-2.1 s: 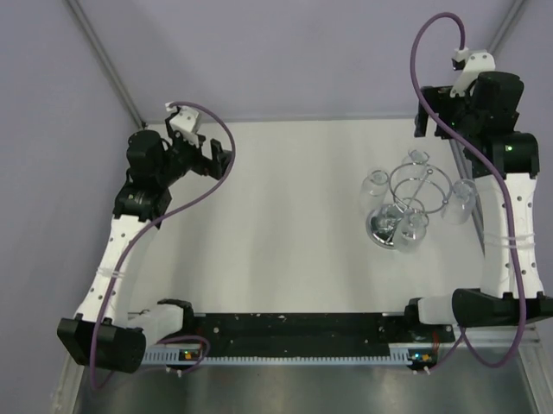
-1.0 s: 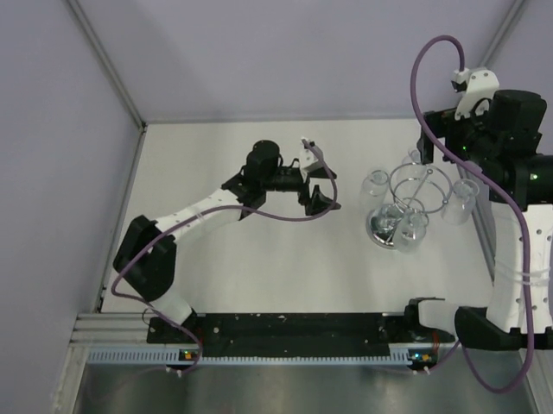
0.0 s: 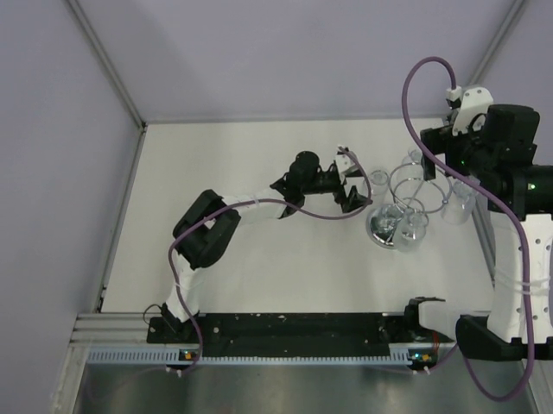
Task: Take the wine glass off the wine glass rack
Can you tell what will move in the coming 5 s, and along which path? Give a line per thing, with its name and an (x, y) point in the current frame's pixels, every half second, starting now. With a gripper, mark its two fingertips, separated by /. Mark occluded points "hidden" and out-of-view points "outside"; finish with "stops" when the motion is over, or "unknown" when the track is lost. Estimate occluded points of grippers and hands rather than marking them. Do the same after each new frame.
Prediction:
clear wine glass: (373, 193) (373, 193) (373, 193) (372, 192) (366, 192) (341, 186) (298, 182) (271, 195) (270, 186) (270, 192) (270, 195)
robot's left gripper: (364, 176)/(373, 201) (373, 175)/(381, 201) (376, 179)/(382, 200) (374, 180)/(380, 200) (368, 178)/(376, 198) (350, 181)/(360, 200) (294, 172)/(307, 185) (264, 197)/(277, 202) (270, 198)/(277, 187) (274, 200)/(275, 179) (273, 205)/(274, 182)
robot's right gripper: (423, 161)/(466, 150) (419, 168)/(460, 157) (418, 169)/(458, 158) (416, 171)/(455, 161) (415, 171)/(454, 161) (413, 170)/(450, 158) (385, 139)/(421, 123) (326, 157)/(352, 134) (311, 162)/(331, 135) (285, 193)/(298, 163) (274, 194)/(286, 169)

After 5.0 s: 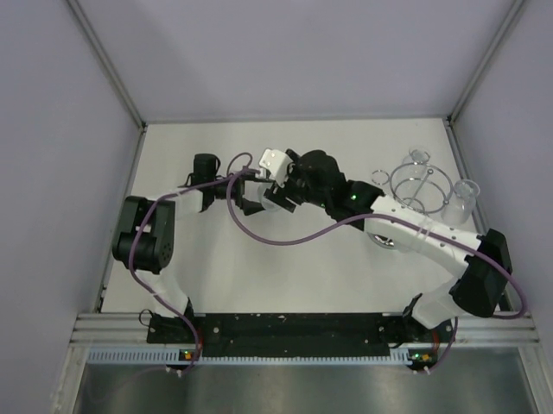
clear wine glass: (270, 195) (269, 197) (270, 198) (271, 202) (281, 208) (298, 217) (301, 227) (301, 234) stops
robot's left gripper: (273, 205)/(274, 182) (272, 206)/(273, 182) (272, 208)/(273, 184) (271, 212)/(273, 188) (267, 216)/(269, 186) (229, 189)/(245, 176) (207, 184)/(229, 186) (204, 177)/(225, 181) (246, 187)/(257, 196) (284, 209)/(291, 217) (291, 217)/(294, 221)
robot's right gripper: (274, 193)/(286, 170) (274, 195)/(280, 184) (277, 188)/(277, 187) (277, 192)/(278, 191) (283, 197)/(283, 196) (301, 210)/(301, 210) (305, 219)/(305, 218) (302, 229)/(306, 215) (324, 203)/(334, 184) (381, 180)/(400, 170) (384, 182)/(403, 174)

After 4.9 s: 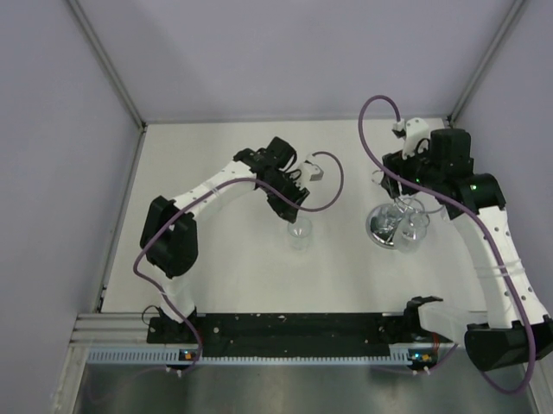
clear wine glass: (300, 233) (283, 207) (261, 174) (230, 158) (223, 162) (223, 162) hidden (223, 162) stops
robot's left gripper: (290, 216)/(295, 222) (293, 215)/(293, 215) (259, 167)/(259, 167) (220, 148)/(220, 148) (213, 152)/(213, 152) (207, 138)/(220, 144) (294, 192)/(304, 216) (368, 228)/(370, 258) (404, 216)/(413, 245) (411, 220)/(420, 249) (416, 222)/(424, 244)
robot's right gripper: (384, 182)/(403, 174) (383, 181)/(402, 173) (381, 180)/(401, 171) (381, 179)/(401, 171) (380, 180)/(400, 171) (383, 174)/(404, 165) (393, 172)/(423, 161) (407, 171)/(439, 162) (419, 169)/(452, 166) (415, 176)/(447, 173) (415, 177)/(446, 174)

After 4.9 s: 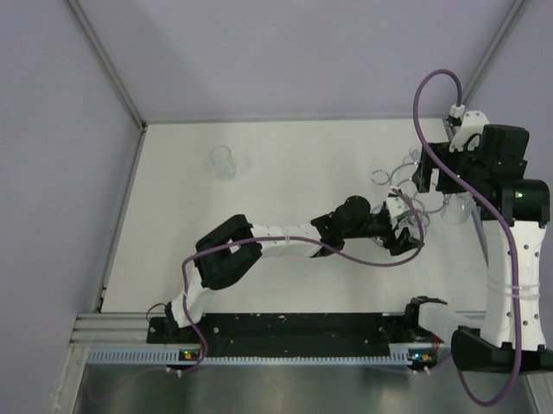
clear wine glass: (410, 230) (410, 230) (410, 231) (410, 233) (410, 240) (404, 250) (343, 247) (278, 223) (273, 195) (271, 176) (271, 184)
robot's left gripper: (416, 222)/(424, 244) (417, 222)/(424, 245) (416, 222)/(423, 245) (415, 223)/(420, 247) (419, 233)/(421, 258) (410, 245)/(411, 269) (353, 243)/(354, 267) (279, 221)/(288, 238) (279, 199)/(284, 198) (279, 182)/(281, 168) (278, 197)/(279, 175)
robot's right gripper: (415, 177)/(447, 174) (415, 177)/(446, 175) (414, 178)/(445, 175) (412, 179)/(442, 176) (411, 180)/(442, 177) (411, 181)/(442, 177) (402, 174)/(429, 163) (348, 181)/(362, 158) (317, 179)/(328, 160) (294, 198)/(303, 178) (284, 185)/(295, 170)

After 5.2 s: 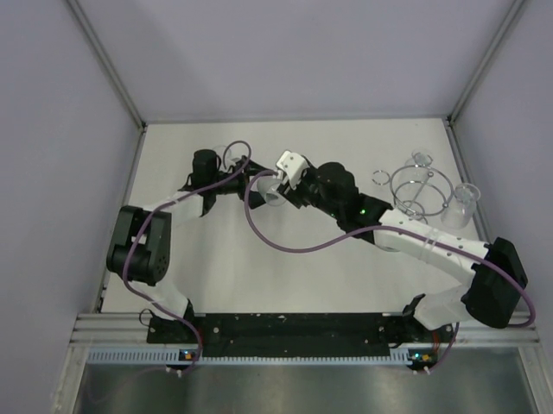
clear wine glass: (271, 189) (272, 190) (272, 191) (282, 191) (302, 194) (305, 217) (307, 232) stops
robot's left gripper: (278, 196)/(278, 174) (280, 197)/(280, 175) (279, 200)/(280, 177) (276, 201)/(279, 173) (254, 169)/(265, 152) (203, 153)/(230, 155) (202, 158)/(229, 169) (207, 161)/(231, 171) (266, 197)/(274, 207) (296, 211)/(300, 220) (304, 217)/(306, 221)
robot's right gripper: (282, 186)/(292, 171) (280, 183)/(286, 174) (282, 182)/(282, 181) (289, 181)/(289, 180) (306, 186)/(306, 185) (306, 213)/(306, 212) (307, 219)/(307, 219) (308, 223)/(308, 208) (351, 166)/(378, 138) (370, 163)/(404, 142) (377, 171)/(411, 151)

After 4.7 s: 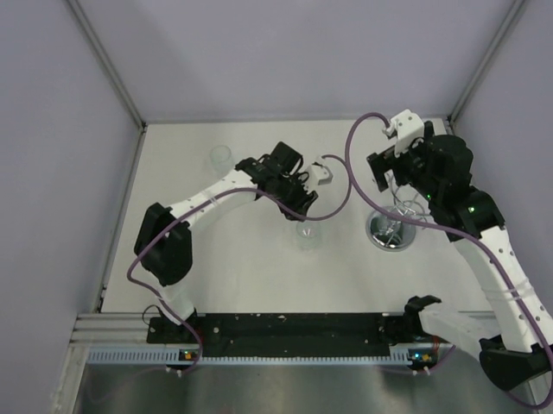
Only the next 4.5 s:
clear wine glass: (308, 233) (307, 238) (298, 217) (263, 177) (250, 168) (245, 159) (245, 159) hidden (245, 159) (245, 159)
robot's left gripper: (300, 212)/(304, 220) (305, 220)/(305, 220) (294, 199)/(294, 199) (257, 161)/(257, 161) (243, 154)/(243, 154) (236, 145)/(239, 147) (233, 130)/(247, 140) (319, 140)/(327, 163) (351, 171)/(358, 191) (344, 177)/(352, 196)
robot's right gripper: (374, 164)/(408, 144) (378, 170)/(412, 150) (378, 168)/(413, 148) (380, 163)/(414, 144) (381, 160)/(416, 143) (377, 158)/(411, 141) (385, 152)/(421, 136) (431, 158)/(470, 152) (417, 181)/(449, 175) (414, 175)/(431, 171)

